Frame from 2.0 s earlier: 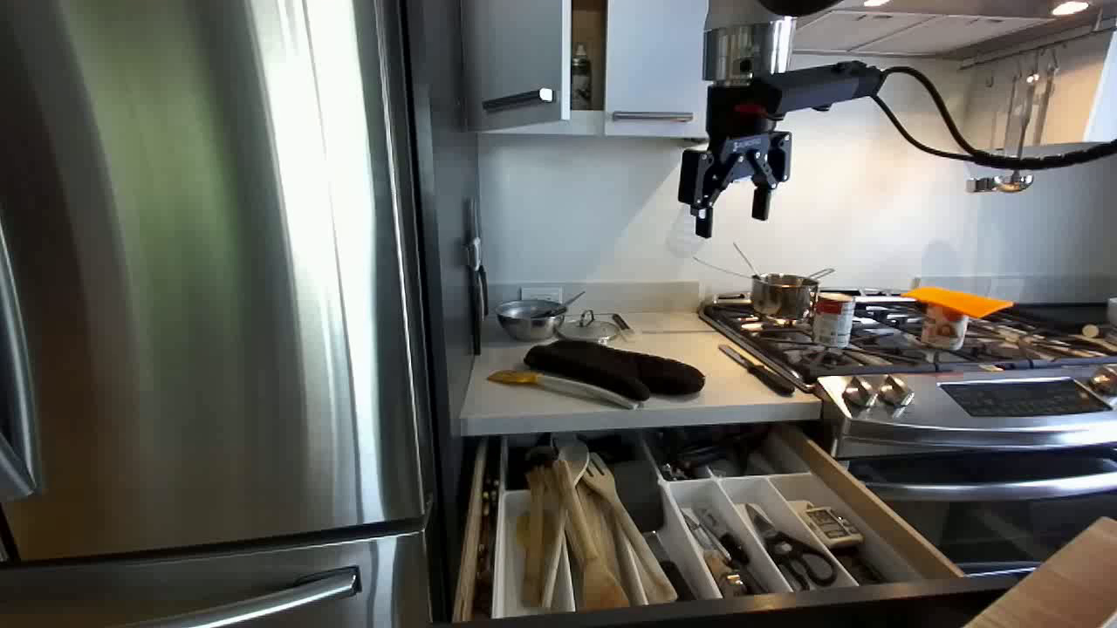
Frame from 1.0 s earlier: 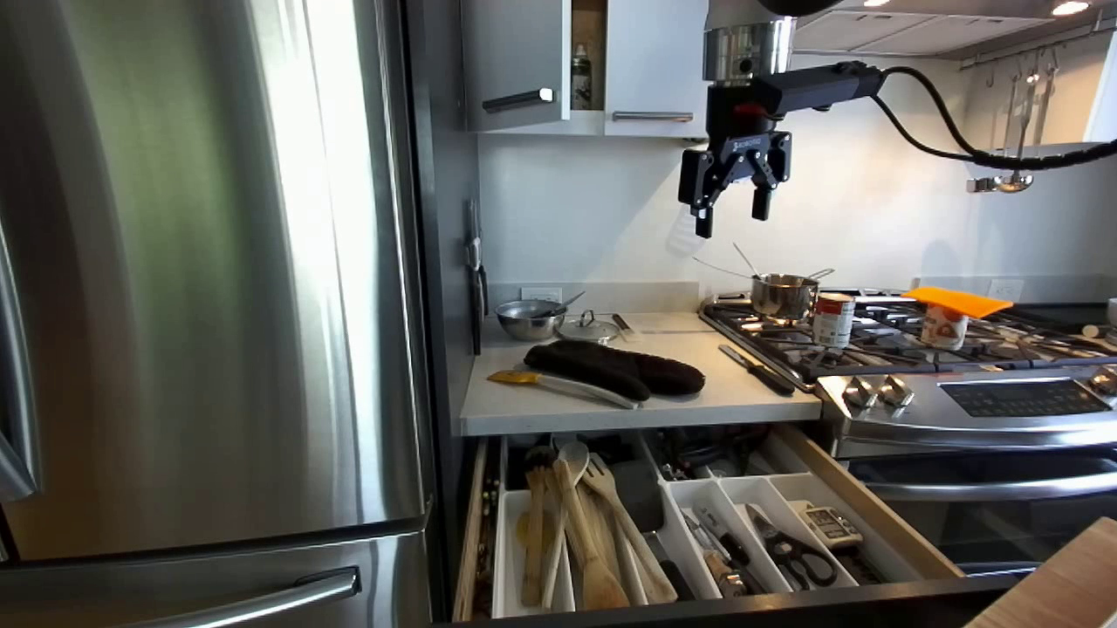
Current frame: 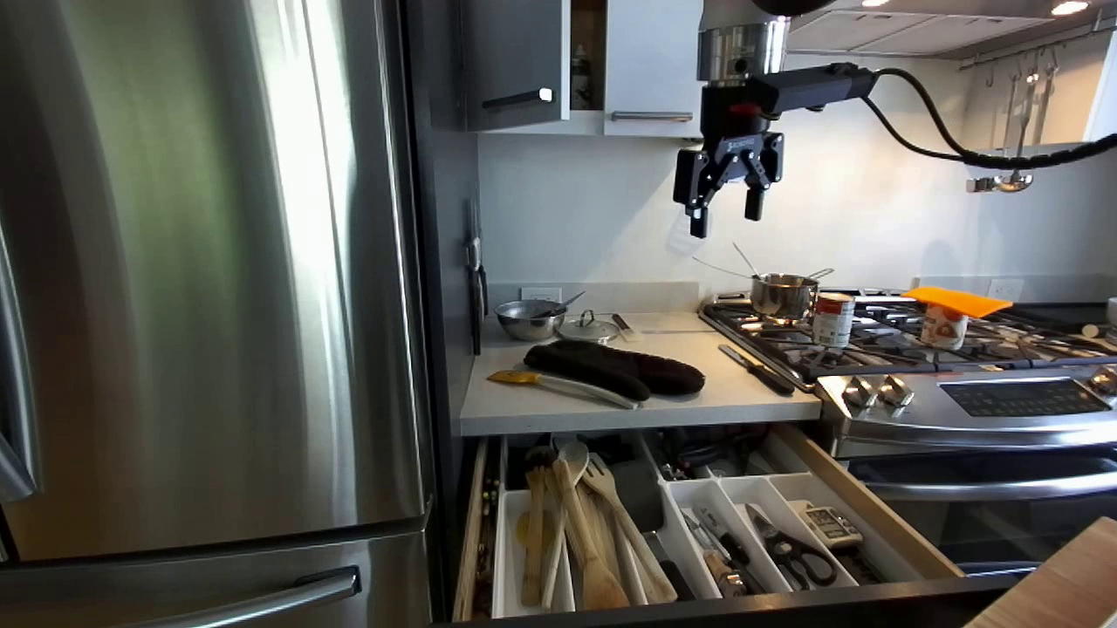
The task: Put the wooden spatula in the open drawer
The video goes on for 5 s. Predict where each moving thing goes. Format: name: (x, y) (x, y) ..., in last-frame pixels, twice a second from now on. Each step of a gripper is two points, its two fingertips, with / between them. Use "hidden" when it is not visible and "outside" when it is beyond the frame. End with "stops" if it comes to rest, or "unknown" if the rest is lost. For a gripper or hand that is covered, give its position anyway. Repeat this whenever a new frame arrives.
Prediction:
gripper: (752, 220)/(702, 237) (655, 233)/(618, 248) (600, 278)/(568, 291) (582, 315)/(553, 329) (573, 325)/(545, 339) (571, 323)/(544, 337) (568, 338)/(542, 353) (565, 354)/(540, 370) (558, 366)/(536, 383) (565, 370)/(543, 387) (565, 376)/(548, 389)

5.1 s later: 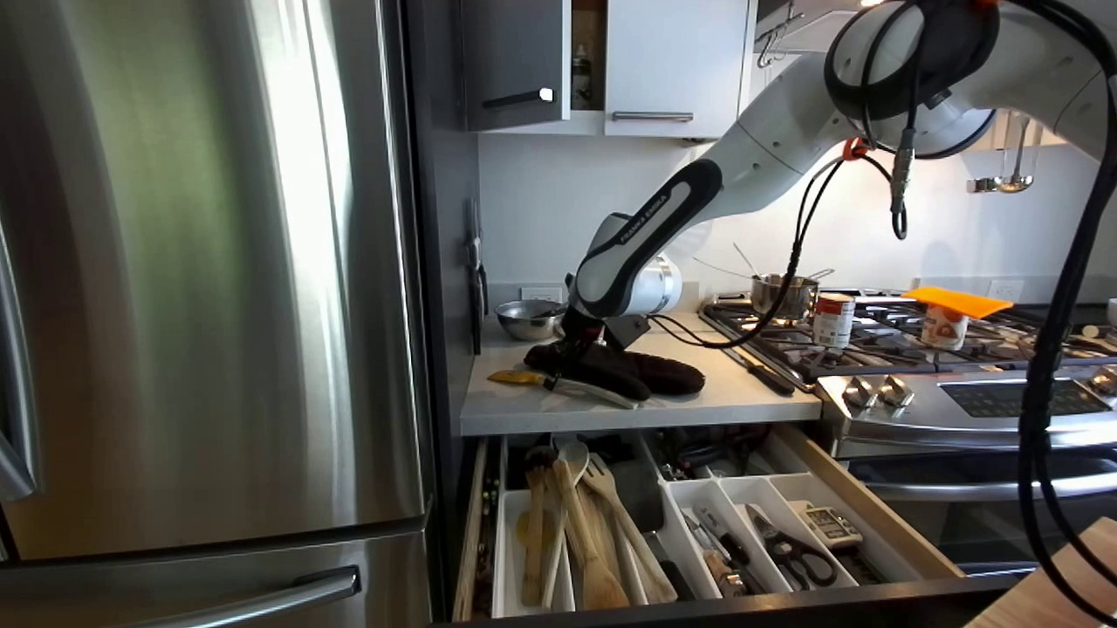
yellow spatula with pale handle: (560, 386) (560, 386) (551, 387) (555, 384) (582, 408) (602, 429) (595, 437) (588, 458) (581, 488) (568, 501) (555, 511)
gripper: (564, 378)/(549, 390) (559, 384)/(555, 388) (552, 388)/(548, 390) (548, 384)/(541, 385) (582, 404)/(574, 404) (593, 426)/(583, 426) (592, 426)/(582, 425) (577, 451)/(567, 450) (574, 485)/(562, 484) (565, 494)/(554, 493) (554, 500)/(542, 499)

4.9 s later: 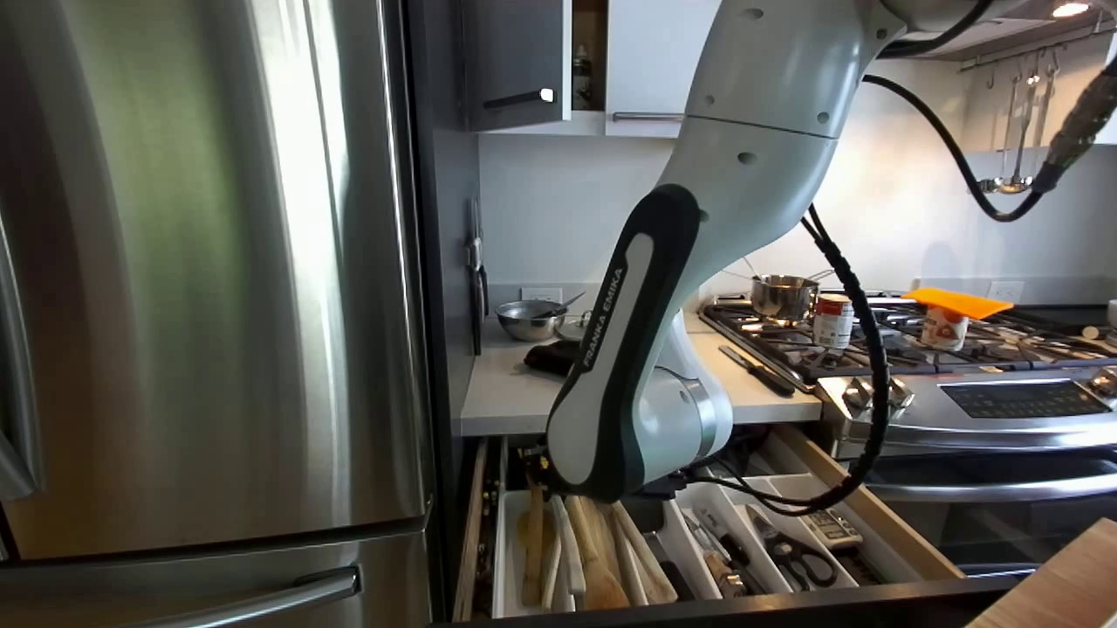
yellow spatula with pale handle: (557, 509) (542, 519) (541, 519) (538, 517) (527, 519) (519, 521) stops
brown wooden spoon: (534, 532) (534, 532) (534, 532) (535, 530) (538, 525) (541, 520) (546, 514) (552, 509) stops
gripper: (556, 498)/(544, 498) (539, 511)/(527, 511) (541, 509)/(529, 509) (544, 505)/(532, 505) (535, 507)/(524, 507) (526, 509)/(515, 508) (521, 515)/(510, 515) (532, 504)/(494, 506) (544, 489)/(488, 496) (564, 500)/(508, 513) (570, 512)/(534, 522)

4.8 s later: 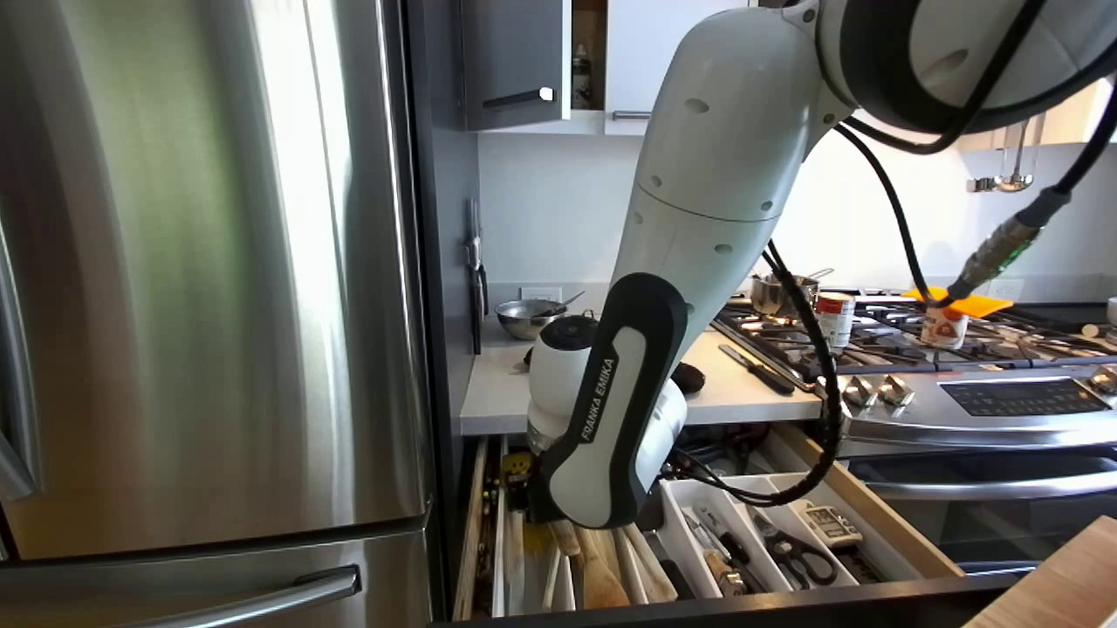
white spoon: (562, 516) (562, 516) (562, 516) (562, 516) (562, 516) (562, 518) (562, 519) (564, 519) (568, 516) (573, 510) (590, 497)
brown wooden spoon: (557, 506) (550, 511) (548, 513) (548, 513) (548, 513) (552, 507) (556, 501) (562, 494) (570, 486) (572, 490) (574, 520)
gripper: (574, 507)/(526, 520) (565, 515)/(536, 523) (560, 521)/(526, 532) (561, 534)/(524, 546) (565, 547)/(529, 559) (560, 551)/(542, 556) (563, 544)/(545, 549) (574, 525)/(555, 530) (581, 518)/(562, 524) (581, 500)/(562, 506) (587, 469)/(568, 476)

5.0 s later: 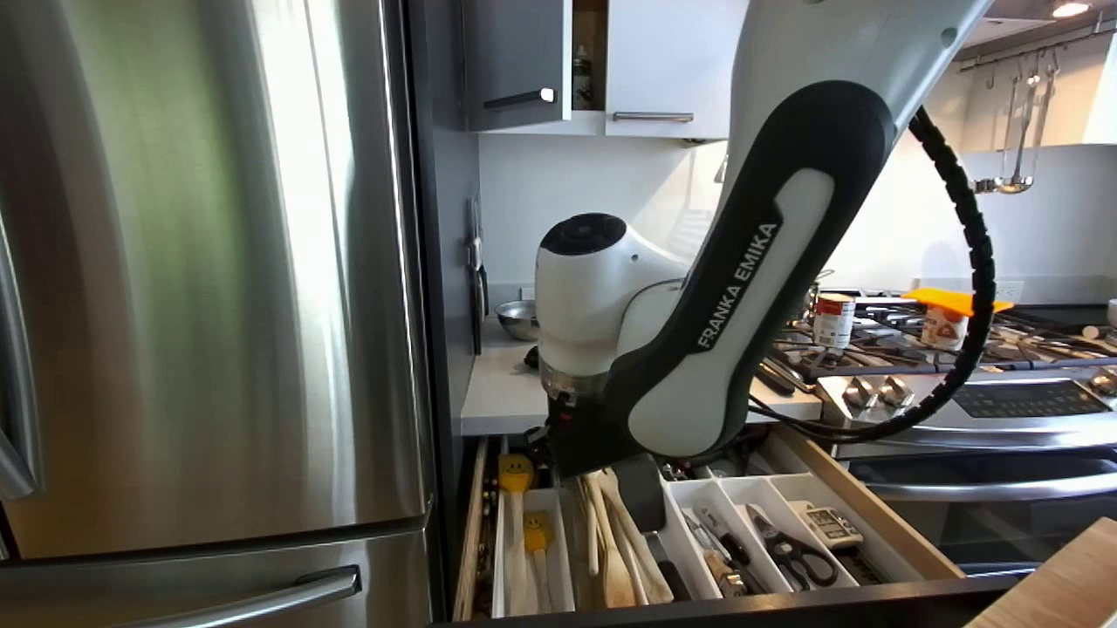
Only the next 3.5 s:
gripper: (587, 469)/(568, 476) (595, 450)/(577, 457) (610, 464)/(591, 470) (618, 496)/(598, 499) (626, 547)/(605, 549) (634, 575)/(613, 577) (651, 528)/(598, 532) (660, 460)/(600, 466)

